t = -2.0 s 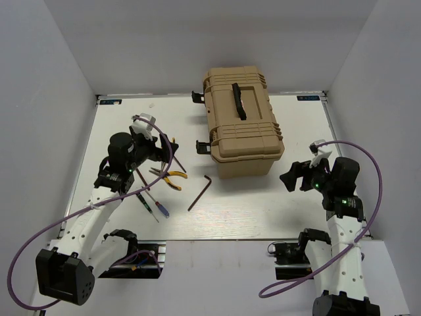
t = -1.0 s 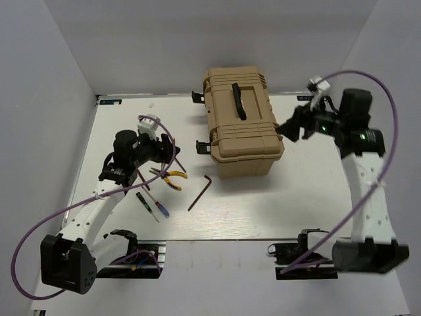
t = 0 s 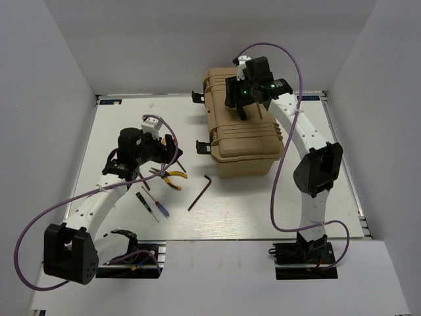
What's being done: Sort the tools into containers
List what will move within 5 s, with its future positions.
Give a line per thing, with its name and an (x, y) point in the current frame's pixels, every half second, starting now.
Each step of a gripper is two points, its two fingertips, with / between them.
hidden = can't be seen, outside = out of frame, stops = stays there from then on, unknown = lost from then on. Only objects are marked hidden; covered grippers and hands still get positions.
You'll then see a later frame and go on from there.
tan toolbox with hinged lid: (242, 122) (244, 122) (241, 123) (248, 121) (254, 118) (260, 117) (261, 117) (262, 115) (264, 115) (268, 115) (270, 115)
robot's left gripper: (166, 147)/(182, 152) (167, 147)/(182, 152) (169, 148)/(183, 152) (182, 132)/(192, 134) (205, 125)/(218, 126) (214, 130)/(228, 133) (225, 131)/(239, 134) (224, 136)/(235, 138) (223, 135)/(232, 137) (217, 139)/(227, 140) (214, 140)/(225, 141)
robot's right gripper: (226, 104)/(238, 101) (233, 102)/(239, 101) (235, 100)/(239, 99) (252, 89)/(257, 89) (276, 85)/(280, 86) (285, 81)/(287, 84) (287, 81)/(288, 84) (293, 80)/(293, 83) (313, 82)/(311, 86) (313, 88)/(312, 92) (315, 93)/(313, 96)

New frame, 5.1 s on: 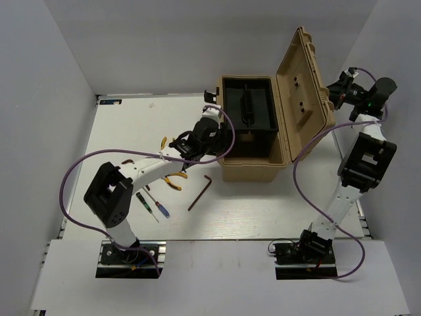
robot's left gripper: (215, 140)/(227, 141) (210, 141)/(223, 142) (208, 139)/(226, 142) (205, 139)/(225, 142) (200, 133)/(221, 137) (176, 132)/(199, 135) (171, 140)/(194, 143) (160, 139)/(184, 140) (176, 154)/(180, 153) (172, 158)/(186, 154) (172, 157)/(186, 153)
robot's right gripper: (315, 92)/(314, 95) (326, 88)/(322, 95) (326, 87)/(322, 96) (329, 86)/(325, 94) (341, 76)/(338, 82) (350, 79)/(358, 74) (311, 111)/(343, 94) (420, 64)/outside outside outside outside

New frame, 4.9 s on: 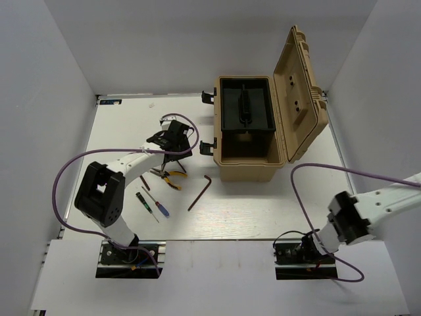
small brown hex key: (178, 159) (178, 159) (178, 159) (178, 159) (178, 159) (178, 159) (178, 159) (177, 159) (176, 150) (203, 105) (231, 103)
robot's left gripper: (172, 157)/(186, 153) (172, 156)/(186, 152) (172, 157)/(187, 153) (172, 159)/(187, 155) (172, 159)/(186, 156) (172, 158)/(187, 154) (171, 160)/(185, 156) (176, 159)/(176, 159) (175, 149)/(175, 149) (211, 89)/(211, 89) (235, 103)/(235, 103)
robot's right gripper: outside outside (324, 48)/(324, 50) (289, 59)/(290, 58) (315, 52)/(332, 50) (339, 70)/(350, 70) (361, 76)/(361, 76) (355, 94)/(355, 94) (346, 99)/(363, 102) (362, 106)/(362, 106) (355, 112)/(355, 112)

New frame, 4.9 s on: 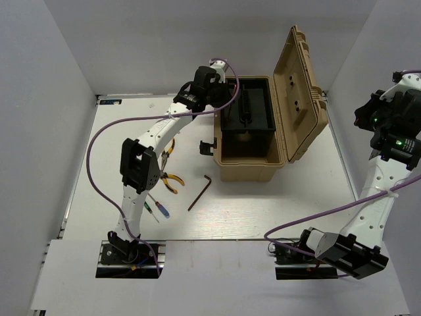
small brown hex key: (232, 101) (230, 110) stops
robot's left gripper: (233, 101)/(233, 101) (231, 103)/(241, 102) (229, 94)/(242, 95) (177, 108)/(199, 110) (150, 151)/(172, 150) (130, 166)/(153, 159) (106, 185)/(127, 170) (98, 192)/(117, 175) stops
robot's right gripper: (357, 111)/(357, 111) (347, 117)/(352, 119) (346, 120)/(351, 121) (325, 81)/(331, 77) (268, 76)/(271, 71) (199, 180)/(201, 166) (212, 213)/(206, 204) (197, 205)/(192, 198) (200, 203)/(194, 196) stops

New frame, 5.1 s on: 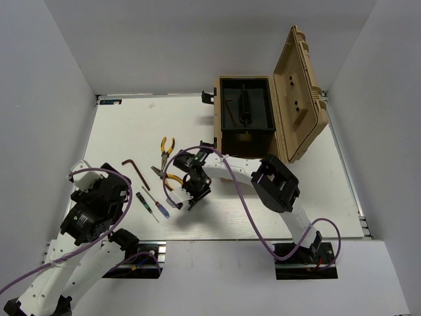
long brown hex key: (201, 192) (201, 192) (201, 193) (202, 197) (195, 183) (183, 155) (219, 108) (229, 102) (231, 106) (231, 110) (231, 111)
robot's left gripper: (98, 192)/(117, 175) (98, 193)/(117, 175) (98, 193)/(117, 175) (98, 193)/(117, 175) (98, 193)/(117, 175) (97, 193)/(116, 175) (116, 182)/(137, 169) (130, 182)/(150, 171) (135, 188)/(154, 177) (133, 185)/(147, 177) (138, 175)/(141, 173)
robot's right gripper: (201, 199)/(196, 195) (202, 200)/(198, 196) (200, 198)/(200, 198) (205, 205)/(205, 204) (188, 199)/(188, 199) (175, 165)/(175, 165) (212, 99)/(213, 99) (227, 95)/(228, 95) (223, 100)/(230, 98) (219, 94)/(219, 94) (214, 117)/(214, 117)

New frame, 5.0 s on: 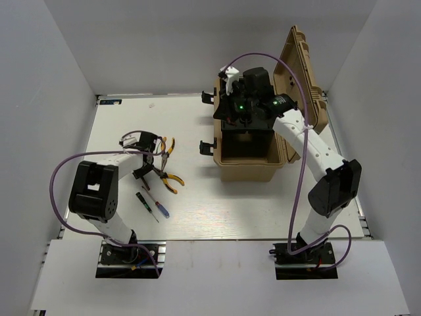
thick reddish hex key: (137, 173) (138, 173) (139, 174) (153, 137) (198, 104) (226, 96) (235, 103) hidden (236, 109) stops
robot's left gripper: (137, 176)/(142, 172) (137, 176)/(142, 172) (139, 173)/(139, 173) (148, 149)/(148, 149) (205, 99)/(205, 99) (235, 95)/(235, 95) (231, 96)/(238, 94) (222, 95)/(222, 95) (131, 152)/(151, 145) (100, 177)/(120, 164) (99, 178)/(118, 165)
robot's right gripper: (214, 116)/(214, 116) (215, 115)/(215, 115) (216, 119)/(217, 118) (221, 118)/(221, 118) (243, 106)/(243, 106) (250, 108)/(250, 108) (249, 113)/(254, 109) (231, 130)/(231, 130) (179, 167)/(181, 162) (176, 179)/(179, 172) (175, 179)/(175, 178)

